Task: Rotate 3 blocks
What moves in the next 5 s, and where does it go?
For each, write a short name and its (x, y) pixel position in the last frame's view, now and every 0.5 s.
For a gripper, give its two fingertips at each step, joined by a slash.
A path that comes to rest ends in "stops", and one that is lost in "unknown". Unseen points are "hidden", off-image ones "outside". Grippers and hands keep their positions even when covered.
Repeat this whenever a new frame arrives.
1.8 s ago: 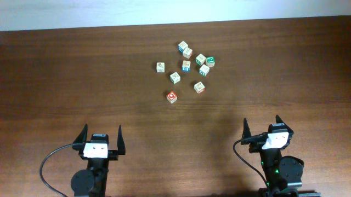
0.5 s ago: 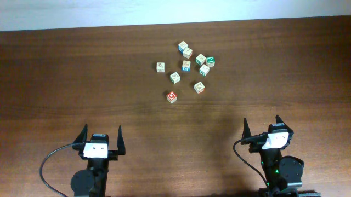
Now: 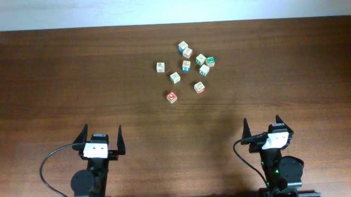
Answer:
robot's left gripper: (88, 125)/(119, 126) (89, 125)/(119, 126) (97, 122)/(127, 126) (94, 109)/(124, 113) (101, 102)/(128, 105) (121, 96)/(140, 99) (140, 77)/(152, 80) (165, 93)/(174, 100) (169, 88)/(178, 96) (170, 90)/(177, 98) (171, 95)/(175, 98)
robot's right gripper: (246, 119)/(275, 116) (247, 118)/(276, 115) (247, 117)/(277, 112) (247, 111)/(278, 105) (237, 102)/(263, 96) (225, 87)/(244, 85) (209, 76)/(227, 77) (212, 78)/(231, 78) (212, 81)/(231, 81) stops

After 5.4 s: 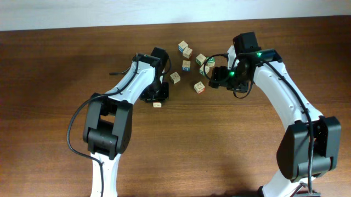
red-sided wooden block: (199, 88) (199, 88) (199, 88) (199, 89) (196, 94) (175, 100) (172, 101) (169, 102) stops
robot's left gripper: (156, 104)/(162, 103) (152, 105)/(166, 104) (112, 57)/(136, 51) (98, 58)/(123, 50) (98, 58)/(123, 50) (98, 59)/(123, 51) (97, 60)/(123, 52) (97, 60)/(124, 52) (101, 59)/(128, 51) stops
robot's right gripper: (210, 84)/(228, 87) (206, 81)/(223, 84) (193, 73)/(207, 72) (192, 85)/(201, 83) (196, 91)/(199, 91) (172, 96)/(176, 96) (164, 100)/(167, 100) (161, 99)/(170, 98) (168, 74)/(179, 68) (171, 76)/(179, 71) (172, 76)/(177, 73)

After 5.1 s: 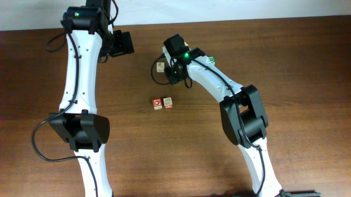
robot's left gripper: (103, 58)/(130, 51) (103, 60)/(130, 53) (103, 60)/(130, 53) (103, 61)/(130, 54) (106, 57)/(120, 55) (123, 94)/(128, 92) (149, 106)/(150, 106) (149, 103)/(150, 103) (154, 103)/(154, 103) stops
robot's right gripper: (172, 76)/(177, 73) (178, 90)/(182, 90) (176, 96)/(180, 95) (173, 101)/(184, 100) (205, 71)/(213, 71) (199, 78)/(202, 78) (192, 87)/(193, 87) (187, 95)/(187, 95) (184, 96)/(184, 96) (182, 98)/(182, 98) (180, 100)/(180, 100)

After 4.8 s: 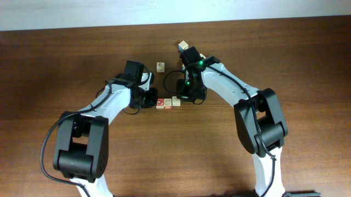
robot's right gripper: (181, 100)/(181, 100) (181, 99)/(184, 99) (181, 86)/(184, 86) (175, 92)/(178, 91) (175, 94)/(178, 94) (190, 87)/(192, 87) (190, 100)/(190, 100) (187, 97)/(187, 97) stops

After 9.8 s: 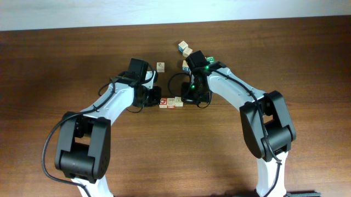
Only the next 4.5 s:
red-topped letter block: (163, 103) (163, 103) (163, 103) (162, 103) (161, 103) (160, 102) (158, 102) stops
red-sided wooden block: (171, 103) (171, 103) (171, 103) (171, 103) (169, 103) (167, 103) (166, 102) (165, 102) (163, 101) hidden
plain cream wooden block: (179, 102) (179, 102) (179, 102) (178, 102) (177, 102) (175, 101) (173, 100) (172, 101) (170, 99) hidden
robot's left gripper: (159, 101)/(159, 101) (159, 101)/(159, 101) (159, 101)/(159, 101) (159, 101)/(159, 101) (158, 101)/(158, 101) (156, 101)/(156, 101) (154, 101)/(154, 101) (153, 100)/(153, 100) stops
robot's right gripper: (185, 101)/(185, 102) (184, 102)/(184, 102) (185, 103)/(185, 103) (183, 102)/(184, 103) (182, 102)/(182, 102) (180, 102)/(180, 102) (178, 101)/(178, 101) (176, 102)/(176, 102) (174, 99)/(175, 99) (168, 96)/(168, 96)

